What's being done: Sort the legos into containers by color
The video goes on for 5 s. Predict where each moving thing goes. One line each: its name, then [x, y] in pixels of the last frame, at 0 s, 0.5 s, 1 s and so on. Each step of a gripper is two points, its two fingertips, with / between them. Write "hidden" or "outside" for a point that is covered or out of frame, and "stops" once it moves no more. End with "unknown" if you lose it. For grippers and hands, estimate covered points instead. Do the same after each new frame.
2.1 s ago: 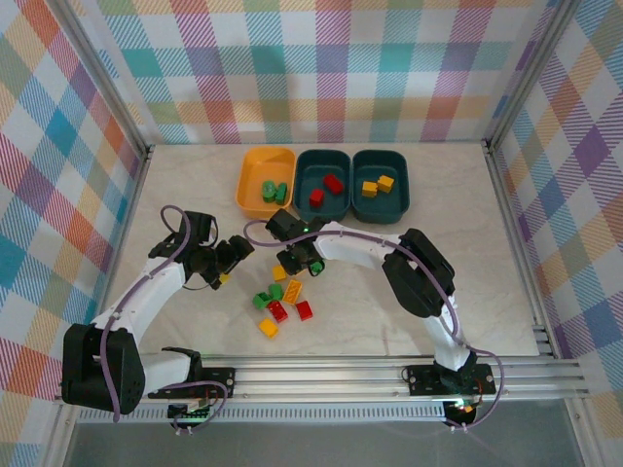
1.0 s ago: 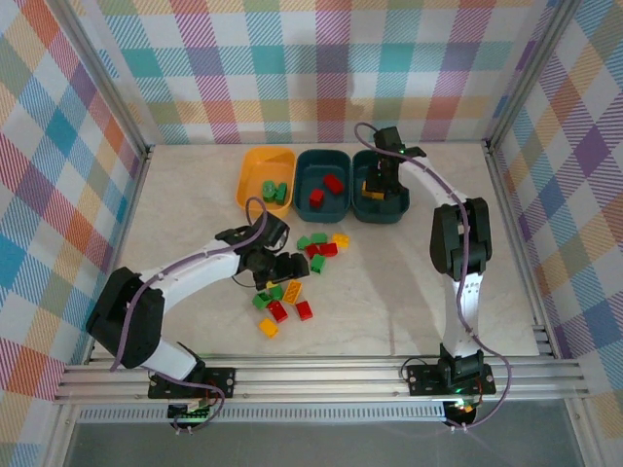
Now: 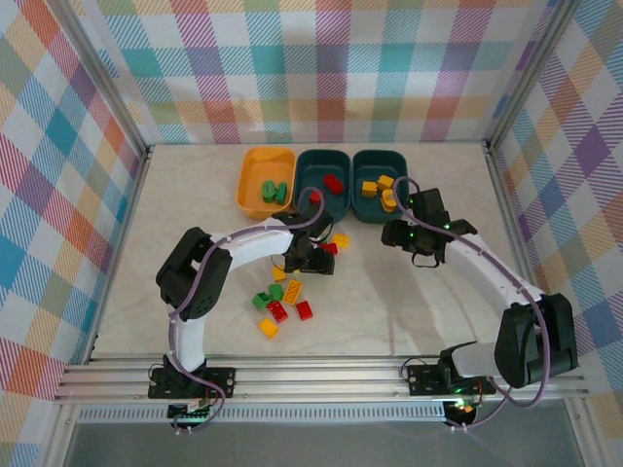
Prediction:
green square lego: hidden [317, 265] hidden hidden [260, 185] [254, 188] stops
red square lego: [304, 310] [304, 310] [304, 310] [304, 310] [304, 310] [304, 310] [304, 310] hidden hidden hidden [337, 202]
robot's left gripper: [302, 270]/[326, 272] [310, 265]/[323, 266] [313, 257]/[323, 258] [256, 176]/[265, 172] [252, 188]/[270, 179] [248, 184]/[272, 171] [220, 290]/[246, 272] [223, 277]/[248, 258] [224, 273]/[249, 255] [233, 289]/[257, 268] [227, 291]/[252, 270]
robot's right gripper: [388, 235]/[409, 240] [392, 231]/[412, 236] [392, 235]/[410, 239] [380, 240]/[397, 245] [374, 247]/[392, 252] [344, 254]/[364, 255] [294, 318]/[314, 306] [304, 312]/[319, 304] [304, 288]/[314, 284] [319, 192]/[329, 192] [315, 187]/[332, 186]

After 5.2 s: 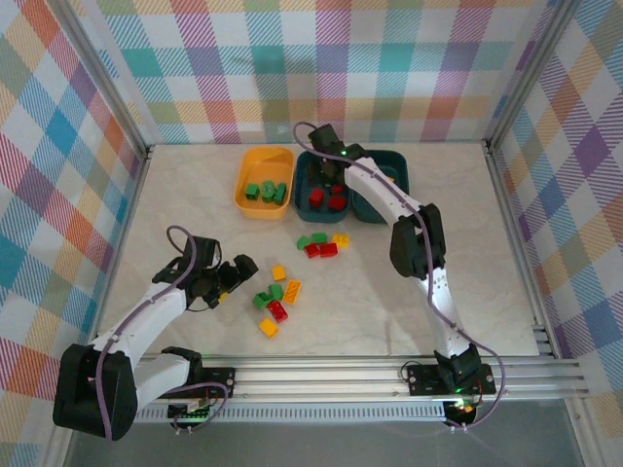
small red lego: [311, 250] hidden hidden hidden hidden hidden hidden [332, 191] stops
robot's left gripper: [227, 292]/[252, 271] [210, 291]/[234, 267] [219, 295]/[242, 270] [219, 290]/[242, 266] [218, 289]/[242, 265] [218, 288]/[242, 264] [221, 288]/[245, 265] [236, 298]/[263, 281] [243, 306]/[268, 288] [251, 308]/[268, 295] [256, 303]/[266, 295]
robot's right gripper: [315, 179]/[334, 177] [273, 267]/[290, 258] [307, 248]/[326, 240] [302, 249]/[318, 240] [305, 258]/[317, 251] [306, 256]/[315, 251] [317, 221]/[326, 217] [324, 183]/[334, 182] [317, 183]/[337, 179] [329, 203]/[349, 200] [337, 218]/[357, 215]

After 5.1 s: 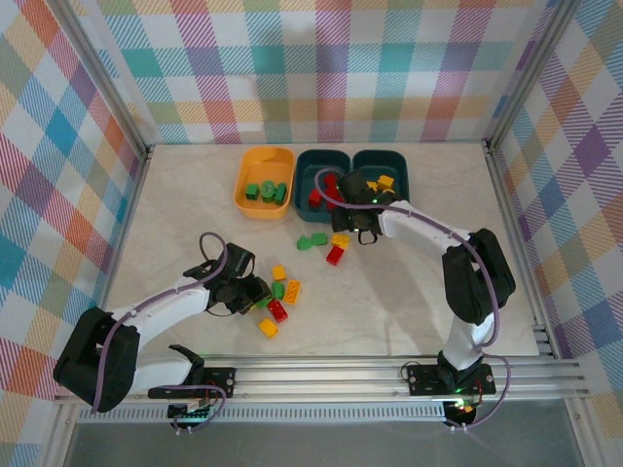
green lego brick: [263, 301] [265, 260] [268, 220] [271, 179] [278, 178] stops
notched red lego: hidden hidden hidden [266, 300] [266, 300] [266, 300] [266, 300] [267, 297] [273, 290] stops
robot's left gripper: [257, 302]/[266, 295] [258, 296]/[267, 290] [259, 258]/[268, 252] [263, 179]/[270, 174] [264, 178]/[279, 167] [245, 178]/[266, 160] [211, 284]/[226, 258] [208, 281]/[225, 255] stops
robot's right gripper: [339, 220]/[359, 217] [339, 222]/[359, 219] [342, 221]/[362, 219] [345, 247]/[365, 247] [344, 249]/[365, 249] [287, 267]/[305, 261] [264, 293]/[281, 285] [268, 289]/[281, 283] [279, 282]/[286, 279] stops

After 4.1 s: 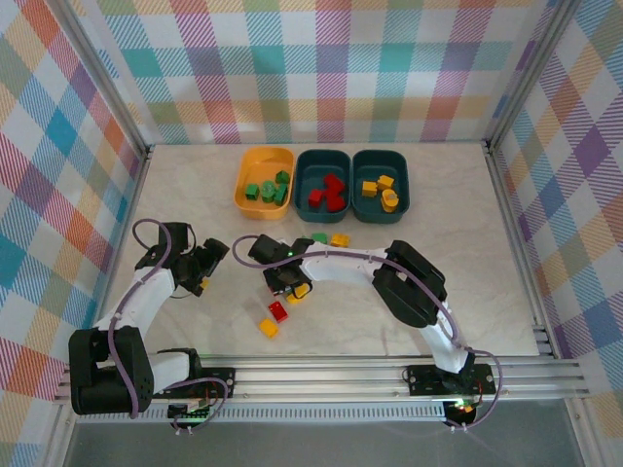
small green lego: hidden hidden hidden hidden hidden hidden [278, 200] [270, 203] stops
robot's left gripper: [208, 280]/[224, 254] [208, 280]/[225, 254] [209, 280]/[226, 254] [209, 280]/[226, 254] [214, 281]/[231, 256] [229, 293]/[249, 272] [230, 298]/[250, 278] [231, 299]/[252, 278] [266, 286]/[292, 284] [283, 291]/[307, 300] [296, 295]/[304, 298]
robot's right gripper: [279, 282]/[287, 279] [280, 278]/[287, 275] [282, 283]/[290, 279] [285, 283]/[289, 281] [287, 248]/[291, 247] [290, 188]/[294, 187] [284, 192]/[288, 192] [277, 191]/[290, 188] [324, 200]/[340, 199] [373, 246]/[388, 250] [379, 246]/[393, 251]

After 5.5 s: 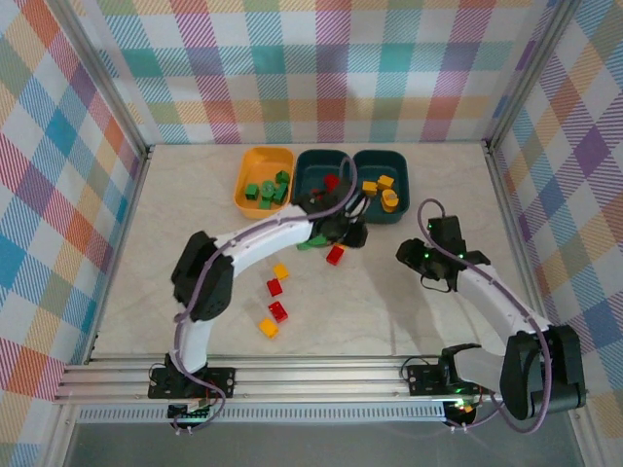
yellow square lego: [268, 328] [268, 328] [268, 328] [268, 328] hidden hidden hidden hidden hidden hidden [369, 183]
red studded lego: [277, 311] [277, 311] [277, 311] [277, 311] hidden hidden hidden hidden [289, 290] stops
robot's left gripper: [352, 237]/[359, 239] [374, 194]/[382, 194] [374, 189]/[393, 189] [287, 195]/[309, 184] [204, 281]/[220, 257] [206, 279]/[222, 255] [206, 282]/[222, 258] [205, 281]/[222, 258] [233, 276]/[254, 259] [268, 286]/[294, 285] [277, 283]/[304, 286]
robot's right gripper: [401, 253]/[413, 260] [400, 263]/[413, 270] [399, 262]/[412, 270] [327, 281]/[345, 277] [258, 326]/[271, 314] [261, 333]/[273, 321] [256, 334]/[265, 324] [258, 328]/[265, 320] [330, 196]/[340, 194] [371, 189]/[380, 190] [374, 189]/[394, 191]

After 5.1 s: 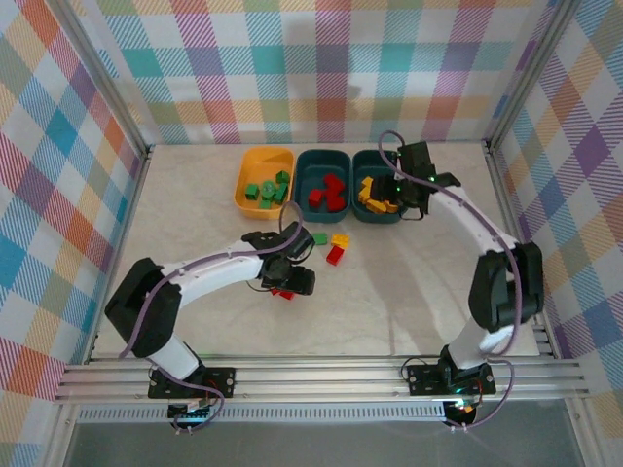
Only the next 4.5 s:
red studded lego: [289, 290] [292, 291] [300, 293] hidden hidden [322, 193] [329, 190] stops
robot's left gripper: [280, 284]/[305, 288] [284, 288]/[306, 295] [295, 291]/[315, 298] [308, 279]/[317, 282] [310, 176]/[319, 176] [316, 184]/[331, 183] [298, 192]/[321, 190] [222, 267]/[250, 253] [219, 270]/[247, 256] [229, 279]/[256, 267]
robot's right gripper: [376, 191]/[395, 194] [378, 228]/[397, 233] [378, 228]/[398, 232] [380, 224]/[399, 229] [385, 238]/[404, 243] [384, 239]/[404, 244] [353, 253]/[375, 257] [323, 248]/[346, 252] [324, 253]/[334, 254] [320, 213]/[328, 213]

